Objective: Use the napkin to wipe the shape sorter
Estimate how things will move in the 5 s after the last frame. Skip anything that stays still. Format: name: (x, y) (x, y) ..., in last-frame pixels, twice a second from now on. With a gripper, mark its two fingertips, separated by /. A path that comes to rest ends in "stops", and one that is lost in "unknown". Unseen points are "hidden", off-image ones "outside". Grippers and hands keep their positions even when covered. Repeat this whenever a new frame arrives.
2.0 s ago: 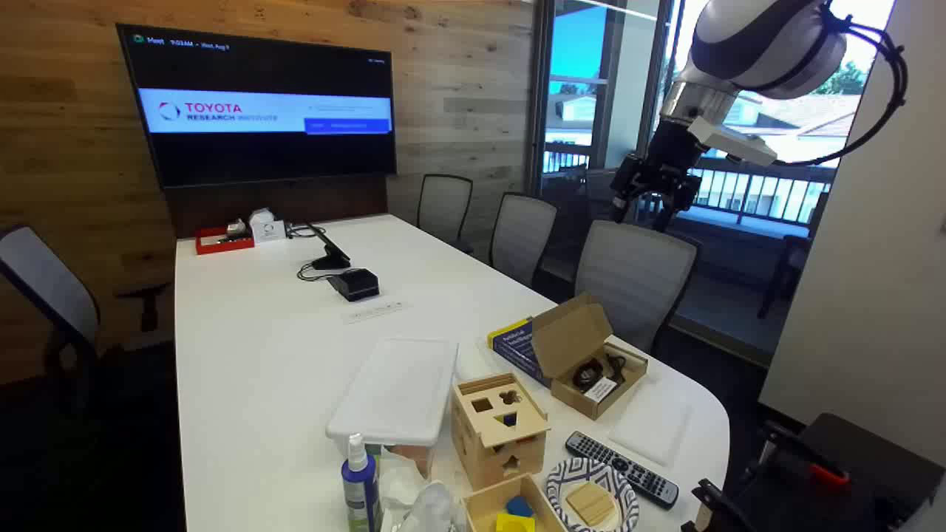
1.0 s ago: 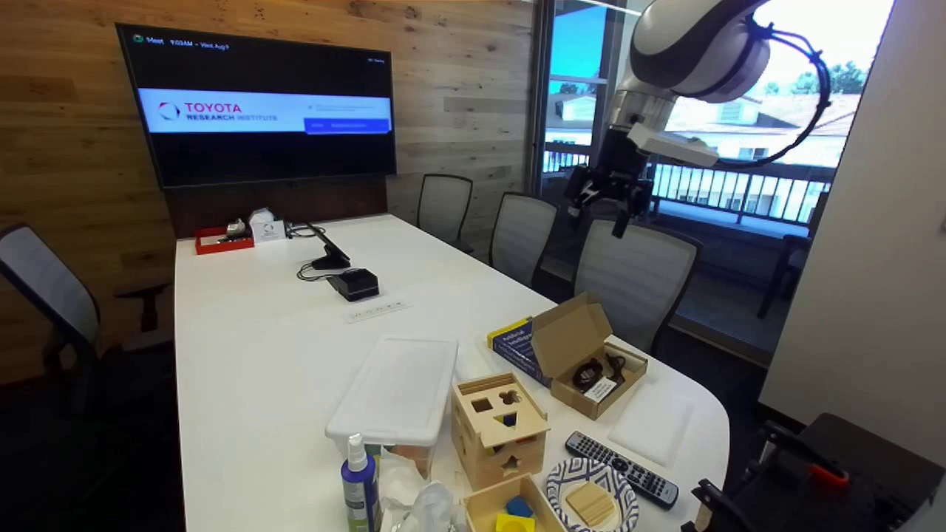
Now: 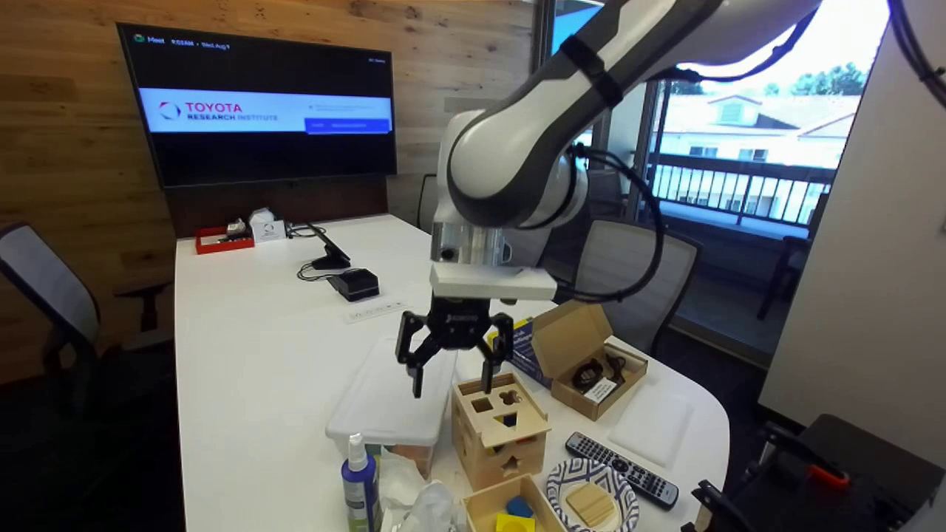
white napkin: (430, 510) (430, 510) (430, 510) (430, 510) (427, 514) (425, 498) (435, 452) (445, 406) (504, 353) (547, 375) (547, 396)
patterned tissue box: (424, 522) (424, 522) (424, 522) (424, 522) (423, 520) (421, 515) (423, 508) (424, 502) stops
gripper: (481, 388)/(419, 392) (455, 472)/(388, 475) (456, 489)/(394, 492) (440, 494)/(416, 495) (427, 493)/(426, 493) (419, 462)/(418, 462) (415, 402)/(414, 402) (445, 334)/(444, 334) (518, 286)/(517, 286) (554, 325)/(553, 325) (539, 349)/(538, 349)

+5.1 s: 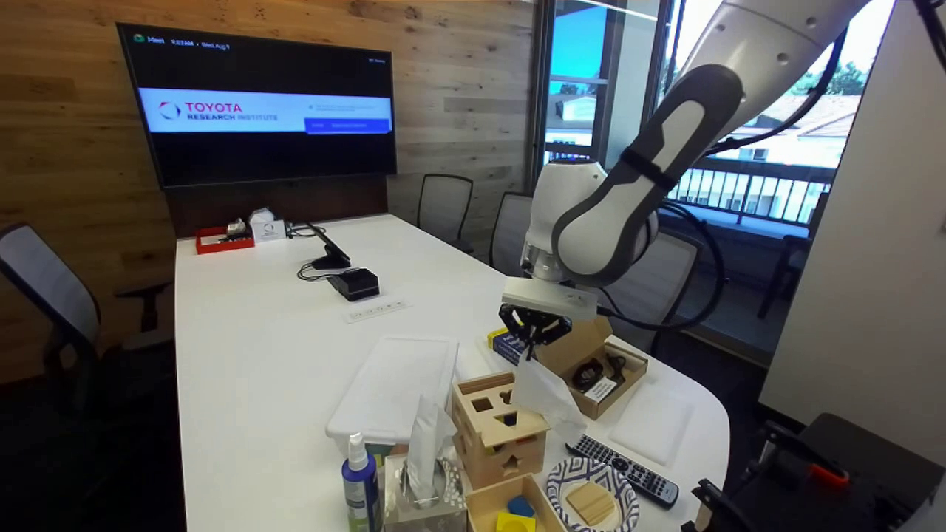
white napkin: (545, 399) (512, 395) (514, 410) (536, 427) (532, 427) (542, 412) (524, 402) (507, 389) (503, 383) (513, 385) (527, 389)
gripper: (527, 355)/(527, 355) (469, 371)/(468, 371) (466, 405)/(465, 405) (501, 416)/(500, 416) (518, 398)/(518, 398) (516, 380)/(516, 380) (490, 383)/(489, 383) (471, 382)/(470, 382) (458, 388)/(457, 388) (469, 392)/(469, 392) (489, 393)/(489, 393)

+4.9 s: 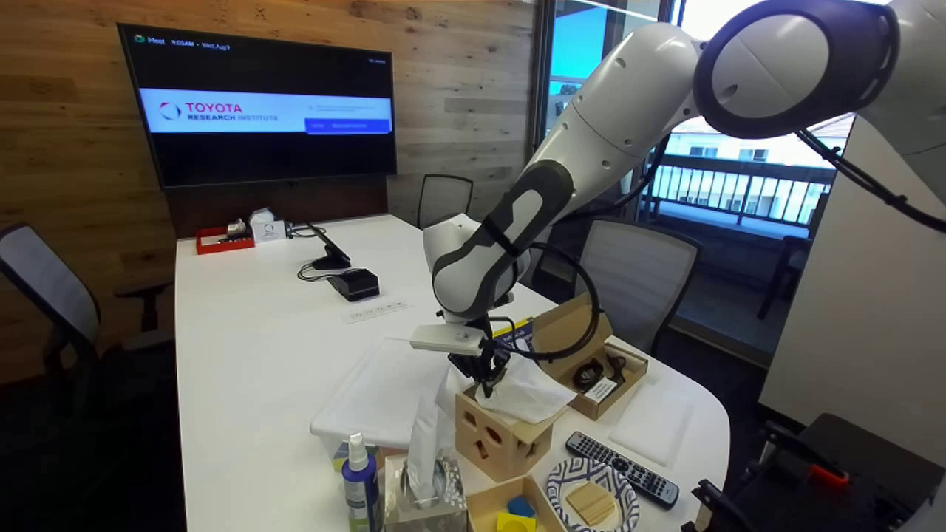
white napkin: (525, 389) (541, 390) (538, 392) (523, 386) (517, 394) (516, 399) (514, 399) (506, 400) (508, 404) (510, 408) (518, 410)
gripper: (487, 393)/(486, 393) (513, 390)/(512, 390) (523, 384)/(522, 384) (502, 377)/(502, 377) (491, 395)/(490, 395) (490, 398)/(490, 397) (477, 383)/(476, 383) (460, 395)/(459, 395) (470, 411)/(470, 411) (482, 418)/(481, 418) (488, 413)/(487, 413)

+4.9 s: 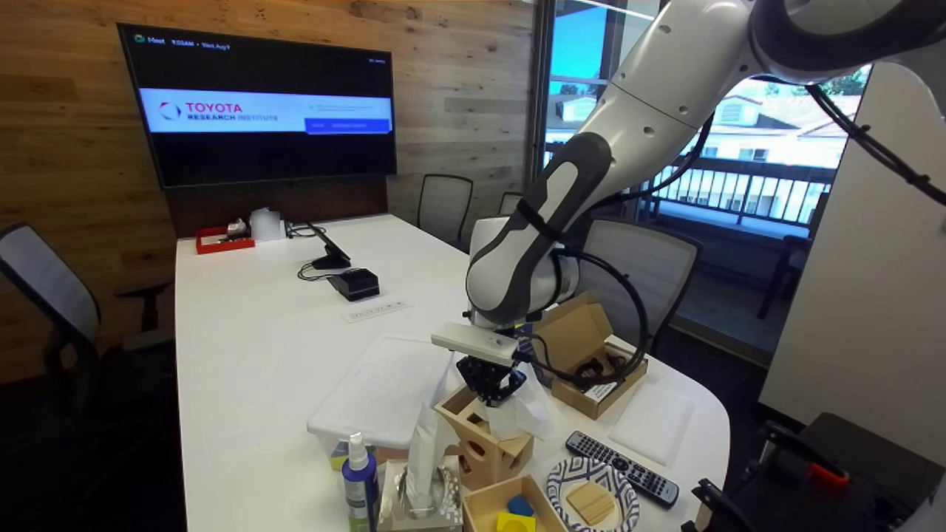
white napkin: (516, 409) (529, 413) (541, 418) (552, 430) (562, 439) (541, 415) (505, 398) (469, 384) (431, 409) (414, 424) (420, 430)
gripper: (488, 414)/(487, 414) (497, 418)/(496, 418) (511, 419)/(510, 419) (521, 420)/(521, 419) (535, 406)/(534, 406) (516, 385)/(515, 385) (477, 365)/(476, 365) (428, 359)/(427, 359) (376, 391)/(375, 391) (358, 415)/(358, 415) (374, 436)/(373, 436)

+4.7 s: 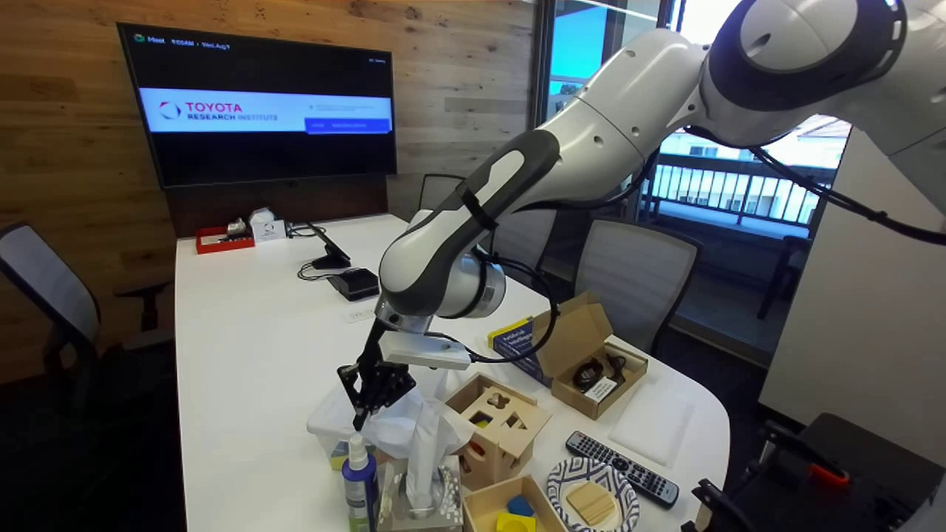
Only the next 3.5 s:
white napkin: (411, 429) (424, 431) (431, 433) (430, 434) stops
gripper: (359, 425)/(359, 425) (383, 439)/(383, 439) (411, 433)/(410, 433) (411, 437)/(411, 437) (421, 423)/(396, 425) (430, 392)/(382, 396) (447, 354)/(401, 358) (458, 341)/(411, 343)

